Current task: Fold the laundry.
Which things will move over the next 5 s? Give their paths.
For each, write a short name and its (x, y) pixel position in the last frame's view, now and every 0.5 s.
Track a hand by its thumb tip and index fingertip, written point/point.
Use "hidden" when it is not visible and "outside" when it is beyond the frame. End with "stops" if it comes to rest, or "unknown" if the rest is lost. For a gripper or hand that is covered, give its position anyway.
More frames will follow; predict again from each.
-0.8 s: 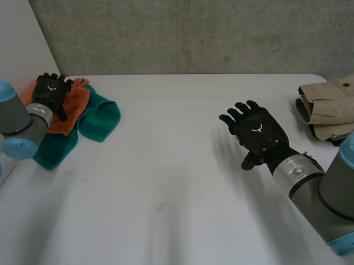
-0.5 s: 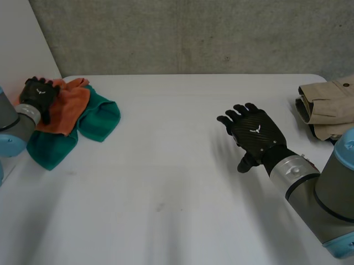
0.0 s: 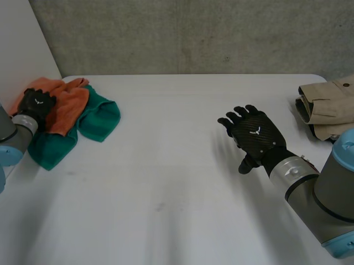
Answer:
orange towel: (53, 105) (54, 89) (128, 125) (202, 161) (220, 157) (238, 153) (231, 164) (223, 166) (226, 167) (241, 150) (235, 148)
left robot hand: (42, 128)/(54, 99) (57, 62)/(62, 41) (107, 102)/(118, 67) (157, 142)/(174, 92) (158, 140)/(170, 106) (159, 138)/(165, 120) (147, 131)/(155, 102) (130, 159)/(145, 115) (127, 177)/(145, 134) (141, 185)/(158, 142) (112, 125)/(117, 106)
right robot hand: (242, 171)/(219, 120) (246, 166)/(225, 115) (255, 176)/(239, 125) (264, 187)/(253, 135) (273, 142)/(264, 106) (282, 97)/(276, 77) (289, 130)/(280, 96) (291, 182)/(265, 135) (290, 186)/(273, 160) (277, 91)/(269, 73) (298, 109)/(291, 93)

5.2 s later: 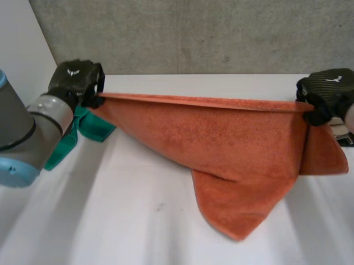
orange towel: (232, 147) (177, 23) (193, 130) (193, 130) (192, 131) (192, 126) (191, 54) (196, 80) (204, 173) (206, 146) (202, 148)
left robot hand: (100, 101)/(101, 92) outside (98, 152)/(102, 140) (93, 150)/(96, 139) (89, 148)/(93, 136) (76, 151)/(83, 139) (61, 52)/(66, 43) (60, 89)/(71, 75) (69, 215)/(93, 193) (115, 118)/(128, 98) (115, 123)/(132, 84)
right robot hand: (306, 117)/(300, 100) (308, 4)/(306, 0) (280, 155)/(276, 136) (293, 164)/(289, 150) (294, 180)/(283, 157) (321, 163)/(309, 147) (337, 64)/(333, 47) (342, 91)/(333, 71) (340, 202)/(316, 178) (302, 135)/(293, 113) (294, 144)/(285, 103)

